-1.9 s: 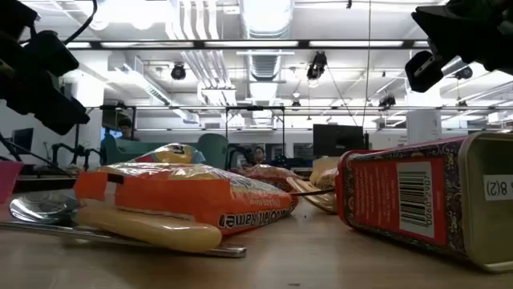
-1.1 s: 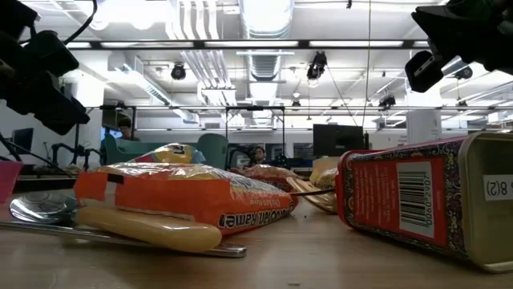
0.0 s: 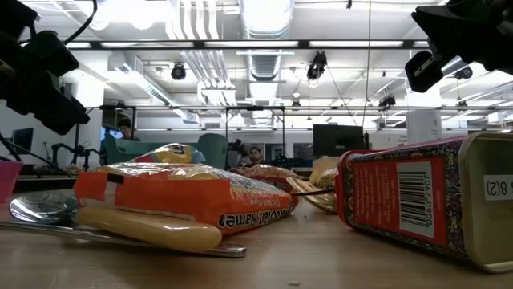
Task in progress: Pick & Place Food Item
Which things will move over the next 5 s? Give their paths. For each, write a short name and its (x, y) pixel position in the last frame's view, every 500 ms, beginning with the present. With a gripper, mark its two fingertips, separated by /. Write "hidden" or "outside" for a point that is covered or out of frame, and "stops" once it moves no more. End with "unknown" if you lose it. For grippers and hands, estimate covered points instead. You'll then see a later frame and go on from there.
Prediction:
robot's left gripper: (87, 122)/(87, 121) (87, 122)/(87, 121) (87, 122)/(87, 121) (112, 54)/(111, 53) (145, 51)/(145, 49) (181, 40)/(181, 39) (194, 32)/(194, 31) (195, 33)/(195, 29) (188, 64)/(187, 40) (201, 95)/(199, 85) (186, 140)/(181, 137)
robot's right gripper: (414, 12)/(412, 14) (394, 6)/(393, 8) (363, 28)/(363, 29) (338, 5)/(338, 7) (329, 16)/(330, 17) outside outside stops

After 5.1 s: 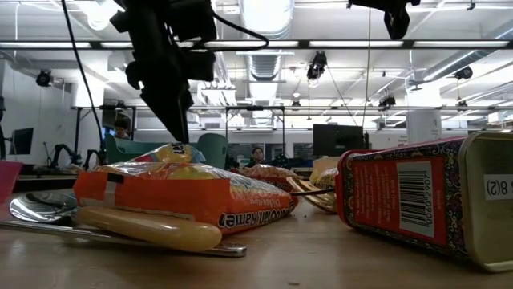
small glass jar: hidden hidden hidden hidden hidden hidden hidden (192, 149) (189, 117) (180, 114) (166, 123)
robot's left gripper: (186, 143)/(181, 139) (191, 143)/(186, 146) (193, 160)/(189, 164) (198, 163)/(193, 166) (193, 169)/(189, 172) (195, 169)/(193, 170) (194, 169)/(193, 170) (191, 142)/(194, 139) (195, 103)/(201, 100) (177, 108)/(184, 107) (162, 114)/(170, 113)

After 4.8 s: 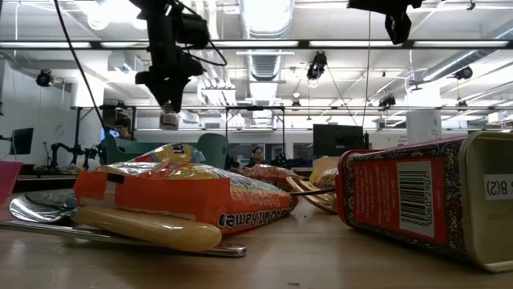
small glass jar: (169, 117) (162, 131) (156, 143) hidden hidden hidden hidden hidden hidden hidden hidden
robot's left gripper: (167, 112)/(175, 112) (156, 120)/(165, 120) (151, 145)/(162, 148) (147, 158)/(158, 160) (142, 160)/(154, 162) (142, 161)/(155, 163) (142, 162)/(157, 163) (141, 162)/(156, 163) (129, 160)/(145, 162) (127, 165)/(140, 168) (117, 167)/(131, 169)

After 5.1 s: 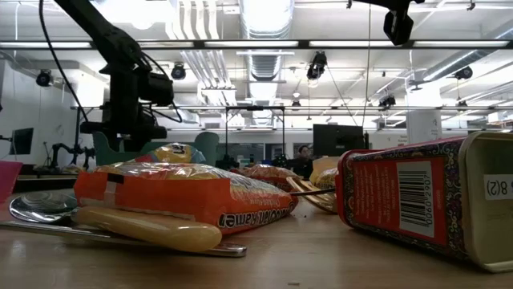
robot's left gripper: (115, 168)/(130, 170) (113, 168)/(133, 170) (111, 168)/(136, 171) (119, 164)/(143, 165) (127, 152)/(152, 149) (143, 129)/(164, 120) (158, 112)/(173, 95) (163, 107)/(177, 88) (172, 83)/(180, 51) (170, 48)/(171, 10) (153, 40)/(151, 1)
robot's right gripper: outside outside outside outside outside outside (341, 6)/(341, 8) (320, 17)/(320, 20) (301, 24)/(309, 49) (292, 50)/(305, 64) (275, 98)/(276, 104)

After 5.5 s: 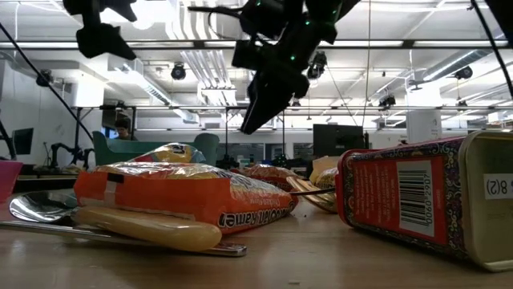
red ramen packet: (267, 179) (269, 179) (270, 178) (272, 177) (273, 165) (274, 136) (315, 104) (382, 97) (434, 110) (434, 135) (429, 155)
robot's right gripper: (245, 133)/(242, 132) (235, 170)/(228, 164) (238, 182)/(233, 176) (240, 180)/(240, 180) (241, 162)/(241, 162) (247, 114)/(247, 114) (290, 74)/(290, 74) (356, 67)/(356, 67) (392, 82)/(392, 83) (402, 108)/(402, 109) (402, 136)/(402, 136)

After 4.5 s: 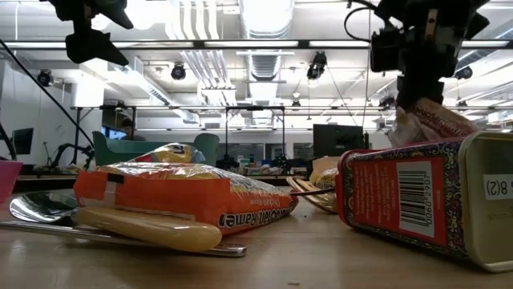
red ramen packet: (434, 135) (429, 155) hidden hidden hidden hidden hidden hidden hidden hidden hidden
robot's left gripper: (127, 65)/(131, 30) (128, 65)/(132, 31) (128, 65)/(132, 31) (128, 65)/(132, 31) (128, 65)/(132, 31) (128, 65)/(132, 31) (128, 66)/(132, 31) (128, 66)/(131, 32) (132, 65)/(136, 32) (143, 57)/(145, 27) (140, 56)/(140, 21)
robot's right gripper: (402, 108)/(402, 109) (402, 136)/(402, 136) (395, 158)/(395, 158) (389, 160)/(389, 160) (391, 162)/(396, 166) (388, 159)/(401, 170) (392, 140)/(404, 152) (397, 95)/(398, 114) (438, 60)/(457, 80) (417, 59)/(439, 72) (326, 116)/(346, 119)

